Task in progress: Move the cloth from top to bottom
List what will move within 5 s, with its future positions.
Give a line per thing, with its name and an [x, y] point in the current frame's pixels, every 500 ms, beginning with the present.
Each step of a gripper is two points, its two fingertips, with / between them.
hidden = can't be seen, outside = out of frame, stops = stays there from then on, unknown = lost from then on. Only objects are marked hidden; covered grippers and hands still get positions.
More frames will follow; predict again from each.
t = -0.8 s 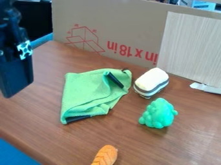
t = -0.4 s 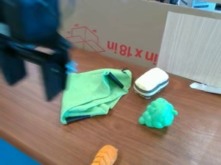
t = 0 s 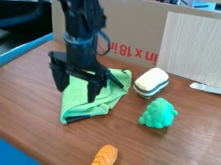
green cloth: [94, 93] [94, 93] [94, 93] [94, 93] [94, 92] [94, 94] [91, 104] [87, 114] [87, 110] [87, 101] [88, 91]
black robot gripper: [61, 91]/[91, 102] [72, 85]/[98, 89] [71, 86]/[96, 89] [73, 80]/[97, 82] [75, 74]/[98, 75] [76, 72]/[99, 72] [73, 85]/[96, 86] [69, 98]/[93, 101] [70, 94]/[93, 97] [70, 86]/[94, 86] [70, 74]/[92, 72]

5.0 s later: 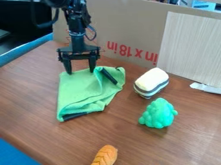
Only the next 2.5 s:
green cloth: [88, 91] [85, 99] [80, 113] [76, 119] stops
black robot gripper: [70, 74]/[92, 72] [66, 84]/[88, 84] [62, 95]/[86, 94] [59, 99]/[84, 99] [61, 92]/[86, 92] [64, 85]/[88, 84]

